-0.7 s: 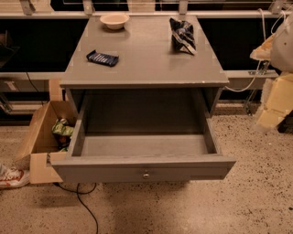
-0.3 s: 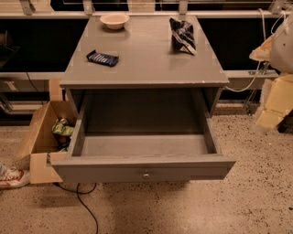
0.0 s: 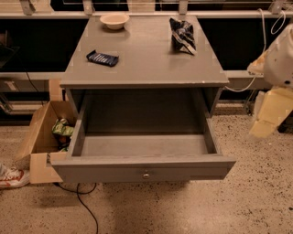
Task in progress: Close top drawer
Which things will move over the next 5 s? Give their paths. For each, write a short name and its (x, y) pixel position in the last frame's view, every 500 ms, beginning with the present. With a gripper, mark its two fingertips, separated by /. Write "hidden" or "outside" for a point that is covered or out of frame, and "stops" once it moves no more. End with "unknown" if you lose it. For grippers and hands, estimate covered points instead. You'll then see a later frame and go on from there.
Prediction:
grey top drawer: (145, 137) (145, 137) (145, 137) (145, 137) (145, 137) (145, 137) (145, 137) (145, 135) (145, 133) (145, 129) (145, 123)
robot gripper: (256, 139)/(249, 132) (241, 167)/(234, 161) (228, 184)/(222, 178) (219, 190)/(213, 184) (210, 187)/(204, 181) (204, 187)/(198, 181) (198, 187)/(193, 181) (191, 180)/(187, 175) (183, 173)/(182, 169) (176, 165)/(176, 161) (168, 155)/(169, 151)

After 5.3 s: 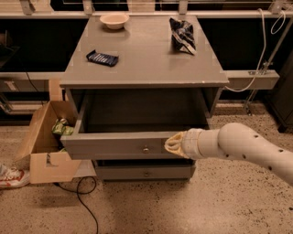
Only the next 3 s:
grey top drawer: (145, 118) (145, 111) (145, 106) (145, 102) (145, 99) stops
robot gripper: (165, 147)/(166, 143) (161, 138)/(162, 134) (159, 132)/(160, 128) (161, 128)/(161, 124) (163, 123)/(163, 120) (165, 121)/(166, 117) (170, 122)/(171, 117)

